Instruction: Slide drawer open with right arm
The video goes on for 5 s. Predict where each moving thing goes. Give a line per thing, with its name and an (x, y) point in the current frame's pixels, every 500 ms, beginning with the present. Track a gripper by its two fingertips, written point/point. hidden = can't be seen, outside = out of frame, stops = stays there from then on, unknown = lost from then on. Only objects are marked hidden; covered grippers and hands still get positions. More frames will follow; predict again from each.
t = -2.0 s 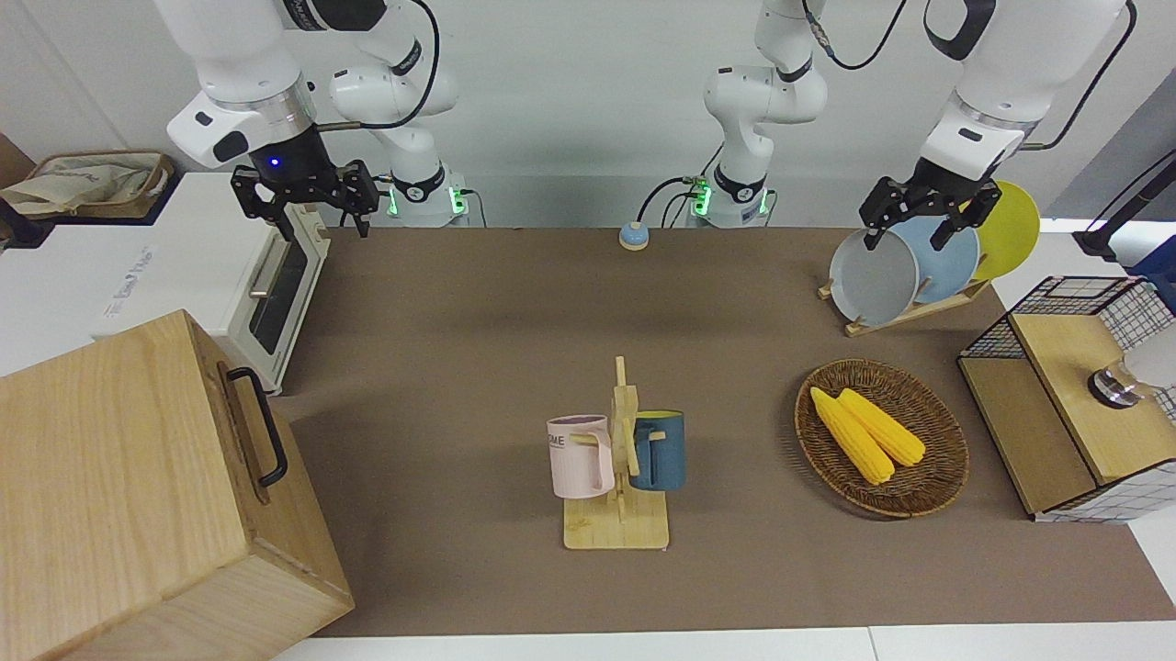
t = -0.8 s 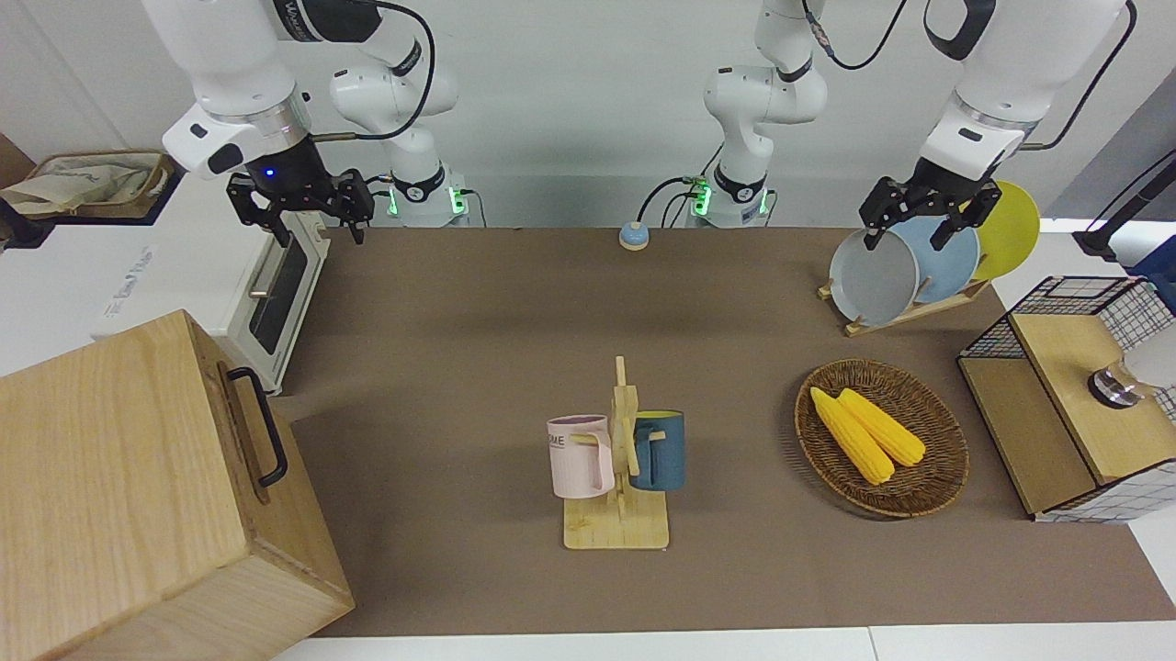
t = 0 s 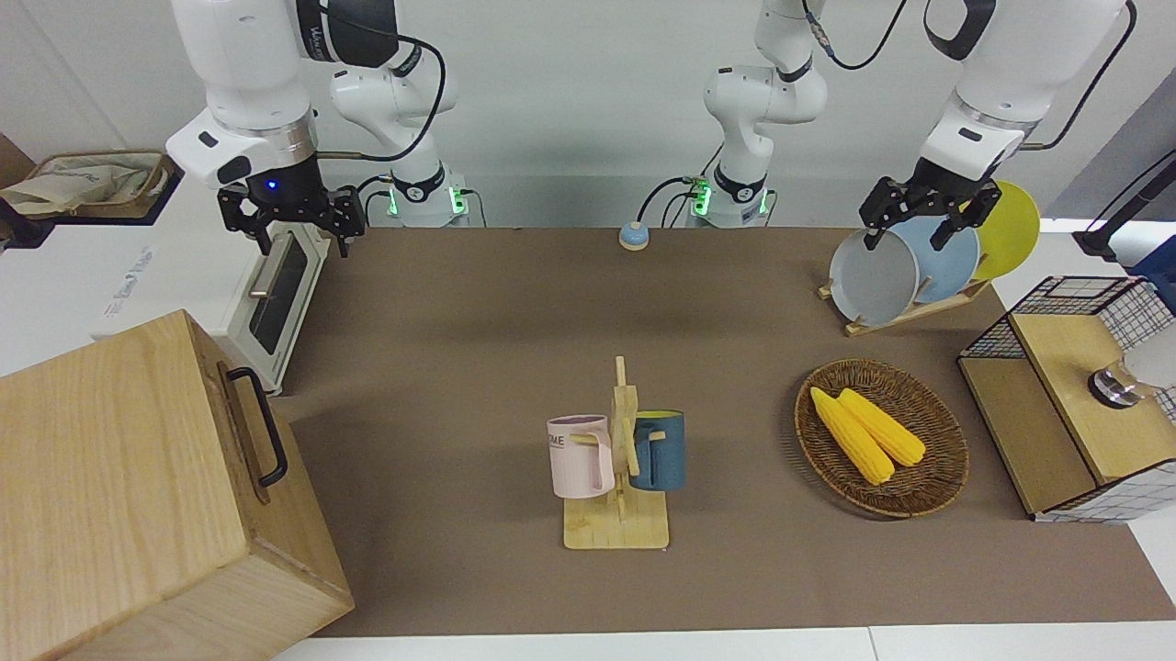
robot's right gripper: (272, 250)/(344, 253) (269, 267)/(344, 272) (269, 296)/(344, 304) (263, 341)/(333, 350) (253, 374)/(310, 385) (257, 400)/(303, 419) (261, 414)/(300, 437) (255, 417)/(290, 443) (254, 418)/(284, 444) (252, 430)/(260, 437) (252, 431)/(258, 436)

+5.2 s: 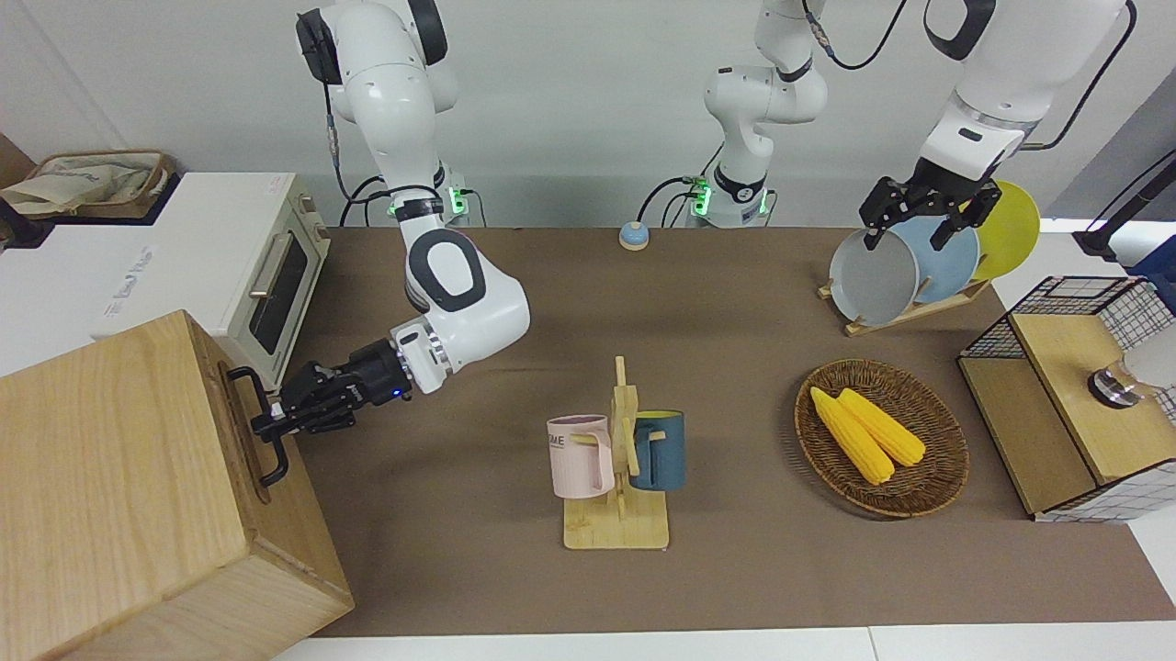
wooden drawer with black handle: (147, 496) (186, 479) (240, 454) (292, 430) (340, 408) stops
small green box: hidden hidden (252, 424) (307, 399) (360, 373) stops
robot's right gripper: (253, 430)/(259, 436) (290, 413)/(295, 419) (348, 388)/(352, 394) (406, 362)/(409, 369) (459, 336)/(461, 342) (465, 330)/(467, 337) (468, 327)/(471, 338) (491, 308)/(499, 342) (491, 310)/(505, 343) (494, 298)/(526, 325) (469, 275)/(518, 295)

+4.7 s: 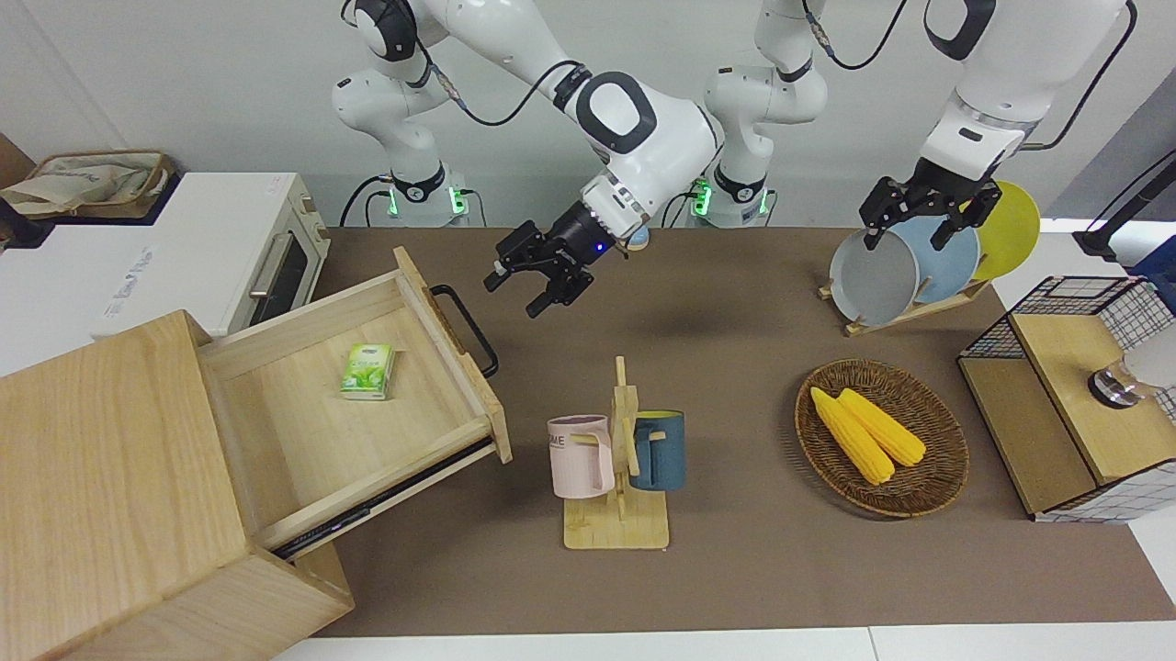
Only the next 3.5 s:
robot's right gripper: (488, 287)/(527, 312) (449, 264)/(506, 281) (402, 237)/(469, 244) (334, 228)/(405, 229) (304, 237)/(373, 238) (305, 246)/(372, 244) (302, 254)/(368, 251) (294, 254)/(361, 253)

